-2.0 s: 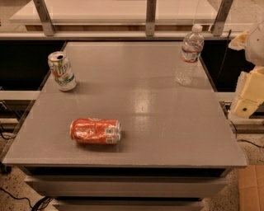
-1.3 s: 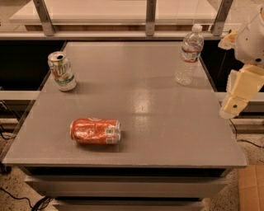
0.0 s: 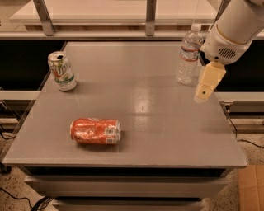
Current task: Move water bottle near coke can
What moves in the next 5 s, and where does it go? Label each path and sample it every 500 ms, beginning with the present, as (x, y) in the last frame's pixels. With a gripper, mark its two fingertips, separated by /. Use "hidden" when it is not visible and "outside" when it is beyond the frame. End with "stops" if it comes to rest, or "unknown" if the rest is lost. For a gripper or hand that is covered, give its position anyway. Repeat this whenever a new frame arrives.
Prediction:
robot gripper: (199, 101)/(196, 50) (202, 96)/(206, 51) (202, 93)/(207, 51) (201, 91)/(208, 52) (202, 93)/(210, 55) (203, 94)/(211, 57) (201, 94)/(212, 58) (198, 92)/(211, 57) (194, 90)/(211, 56) (192, 86)/(208, 53) (191, 81)/(203, 50)

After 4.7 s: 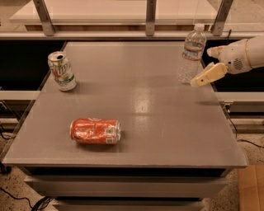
clear plastic water bottle: (192, 55) (192, 55) (191, 56) (190, 57) (189, 58) (186, 58) (181, 60) (178, 62) (171, 66) (162, 70) (151, 77)
robot gripper: (192, 84)/(207, 52) (191, 80)/(201, 49) (188, 76)/(197, 51) (185, 73)/(192, 54) (182, 69)/(188, 58) (179, 70)/(185, 58) (175, 73)/(181, 60) (172, 76)/(177, 62) (166, 79)/(170, 66) (157, 85)/(161, 70) (148, 92)/(151, 77)

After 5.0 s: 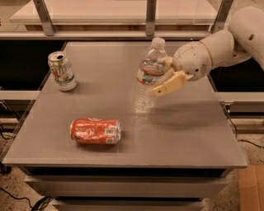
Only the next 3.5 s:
clear plastic water bottle: (151, 77) (138, 86) (128, 93) (120, 99) (117, 102) (115, 103) (115, 101) (123, 109)
red coke can: (95, 131) (95, 131) (92, 137) (89, 143) (89, 145) stops
robot gripper: (148, 92)/(151, 77) (136, 103)/(137, 86) (127, 110)/(127, 93) (120, 116)/(119, 98) (117, 118)/(116, 100) (115, 119)/(114, 101) (114, 119)/(114, 101) (135, 128)/(106, 87)

